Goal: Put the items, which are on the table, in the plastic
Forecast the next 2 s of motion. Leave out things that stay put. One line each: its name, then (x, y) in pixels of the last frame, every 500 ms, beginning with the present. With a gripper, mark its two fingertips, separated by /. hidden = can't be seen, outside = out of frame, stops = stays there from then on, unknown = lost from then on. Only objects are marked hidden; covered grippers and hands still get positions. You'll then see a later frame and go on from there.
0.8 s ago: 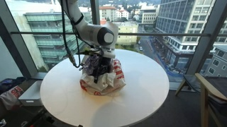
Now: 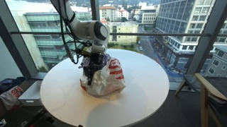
white and red plastic bag: (103, 77) (101, 72) (101, 66) (101, 68) (101, 70)
gripper: (89, 86)/(93, 86) (81, 74)/(82, 74) (83, 61)/(84, 61) (89, 66)/(95, 67) (86, 60)/(95, 59)

